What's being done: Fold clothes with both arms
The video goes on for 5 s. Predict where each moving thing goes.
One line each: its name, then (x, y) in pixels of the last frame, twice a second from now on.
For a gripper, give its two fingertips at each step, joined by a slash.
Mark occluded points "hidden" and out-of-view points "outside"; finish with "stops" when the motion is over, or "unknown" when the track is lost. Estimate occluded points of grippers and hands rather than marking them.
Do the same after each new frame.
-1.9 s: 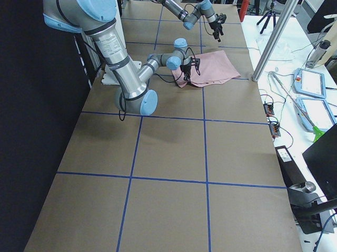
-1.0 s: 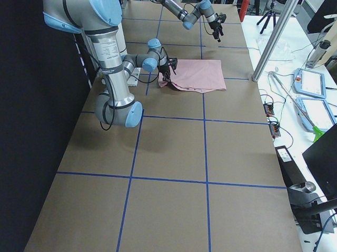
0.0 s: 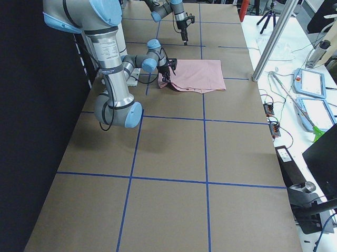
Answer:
pink cloth: (194, 75) (194, 75) (194, 75) (194, 75) (194, 75) (194, 75) (194, 75) (190, 75) (182, 75) stops
robot's left gripper: (175, 49)/(175, 53) (167, 57)/(167, 61) (164, 59)/(164, 62) (163, 60)/(163, 62) (163, 60)/(163, 62) (163, 60)/(163, 63) (162, 62)/(162, 62) (162, 60)/(162, 60) (156, 48)/(156, 48) (154, 42)/(154, 42) (169, 45)/(169, 45)
robot's right gripper: (170, 83)/(170, 84) (170, 83)/(170, 84) (170, 83)/(170, 84) (170, 83)/(170, 84) (170, 83)/(170, 83) (170, 83)/(170, 83) (170, 83)/(170, 83) (170, 82)/(170, 82) (161, 72)/(161, 72) (155, 70)/(154, 71) (165, 72)/(165, 72)

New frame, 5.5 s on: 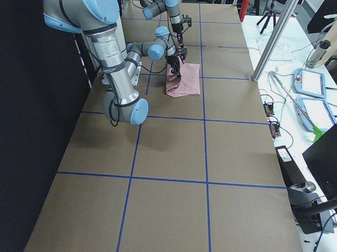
robot's left gripper: (183, 48)/(183, 49) (210, 51)/(209, 55) (211, 45)/(210, 51) (206, 26)/(202, 32) (208, 2)/(202, 7) outside/(197, 2) outside outside stops
robot's right gripper: (180, 77)/(180, 77) (206, 82)/(205, 87) (213, 82)/(213, 91) (213, 85)/(215, 96) (210, 110)/(215, 122) (196, 141)/(198, 156) (191, 151)/(193, 168) (179, 161)/(181, 179) stops

